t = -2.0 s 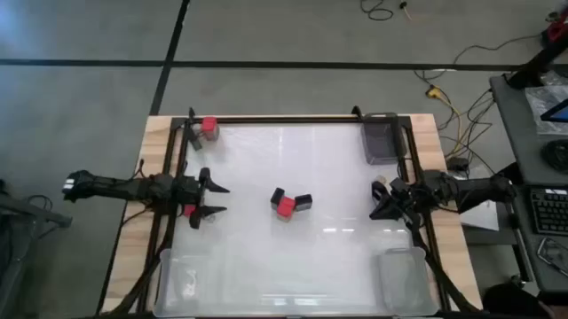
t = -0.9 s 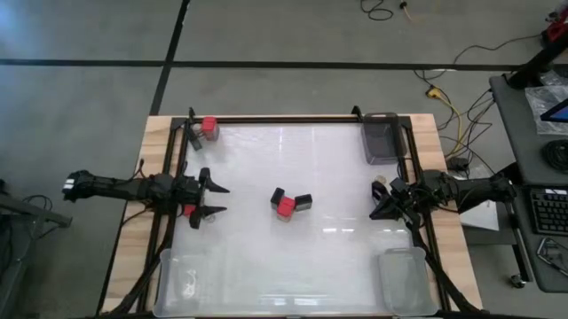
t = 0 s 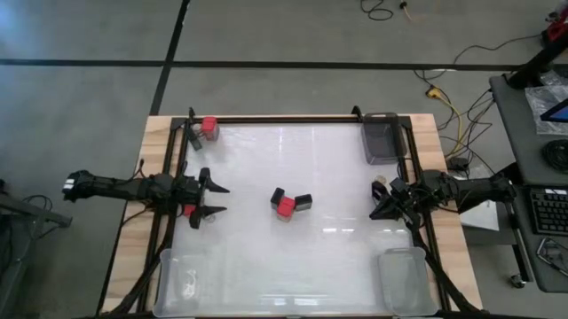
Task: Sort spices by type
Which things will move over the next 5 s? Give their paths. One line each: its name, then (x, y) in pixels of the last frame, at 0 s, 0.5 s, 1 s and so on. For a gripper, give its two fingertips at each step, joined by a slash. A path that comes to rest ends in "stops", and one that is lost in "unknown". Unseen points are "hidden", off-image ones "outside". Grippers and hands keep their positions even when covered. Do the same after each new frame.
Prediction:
black spice tin: (303, 202) (303, 202) (303, 202) (303, 202) (303, 202) (303, 202) (303, 202) (303, 202) (303, 200) (318, 181) (368, 142)
robot's right gripper: (369, 219)/(368, 219) (369, 217)/(369, 216) (358, 193)/(358, 193) (333, 204)/(332, 193) (310, 212)/(308, 194) (304, 208)/(301, 192) (303, 209)/(301, 196) (301, 208)/(300, 199) (302, 206)/(302, 199) (313, 178)/(315, 171) (364, 128)/(371, 125)

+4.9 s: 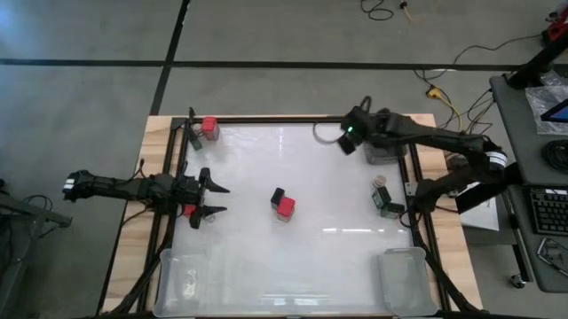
black spice tin: (366, 142) (375, 142) (375, 147) stops
black spice tin: (381, 198) (381, 198) (381, 198) (381, 198) (381, 198) (381, 198) (381, 198) (381, 198) (381, 198) (381, 198) (378, 187)
robot's right gripper: (355, 130)/(362, 126) (371, 137)/(378, 135) (373, 145)/(380, 144) (370, 146)/(379, 146) (370, 145)/(380, 145) (369, 136)/(379, 135) (361, 165)/(376, 159) (374, 199)/(392, 191) (374, 200)/(391, 193) (373, 200)/(383, 195) (366, 195)/(372, 192)

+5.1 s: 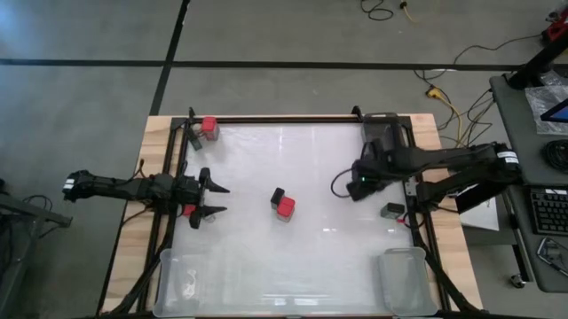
black spice tin: (377, 184) (384, 151) (385, 144) stops
robot's right gripper: (361, 188)/(368, 185) (382, 138)/(389, 137) (389, 144)/(397, 143) (384, 144)/(391, 143) (383, 143)/(390, 142) (384, 146)/(391, 145) (383, 148)/(390, 147) (382, 148)/(390, 147) (382, 146)/(392, 145) (387, 141)/(398, 141) (398, 147)/(403, 147)

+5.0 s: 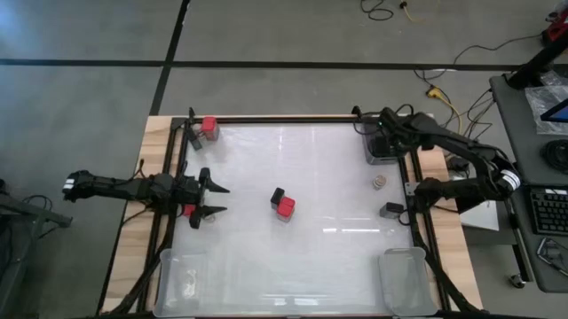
robot's right gripper: (398, 147)/(403, 147) (397, 146)/(398, 145) (396, 147)/(396, 147) (394, 147)/(395, 147) (391, 145)/(392, 145) (390, 138)/(391, 138) (384, 149)/(385, 149) (386, 149)/(387, 149) stops

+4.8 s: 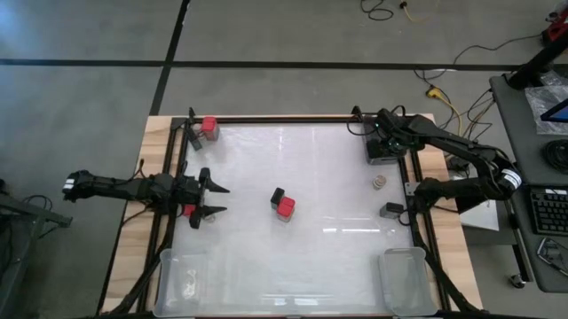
black spice tin: (391, 211) (391, 211) (391, 211) (391, 211) (391, 211) (391, 211) (391, 210) (388, 195) (389, 155) (394, 142) (397, 139)
robot's right gripper: (388, 150)/(389, 150) (390, 150)/(391, 150) (381, 167)/(383, 166) (383, 213)/(390, 200) (395, 214)/(400, 196) (394, 216)/(396, 199) (394, 213)/(395, 202) (386, 199)/(388, 192) (387, 150)/(393, 146) (401, 137)/(408, 135) (401, 141)/(409, 140)

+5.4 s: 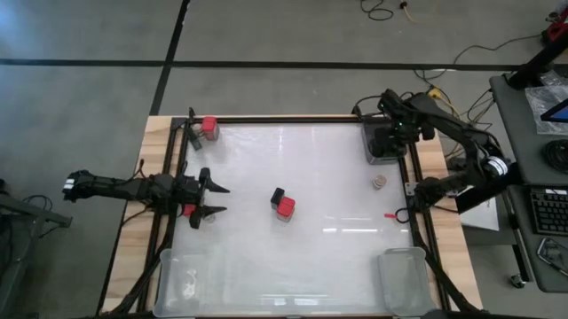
spice jar with red lid: (285, 209) (285, 209) (285, 209) (285, 209) (285, 209) (285, 209) (285, 209) (283, 209) (282, 208) (286, 215) (289, 223)
robot's right gripper: (396, 143)/(403, 142) (395, 145)/(402, 144) (395, 145)/(402, 144) (394, 146)/(402, 145) (394, 146)/(403, 145) (393, 142)/(403, 140) (348, 146)/(355, 143) (300, 189)/(306, 180) (278, 199)/(284, 184) (290, 206)/(295, 192) (289, 219)/(292, 202)

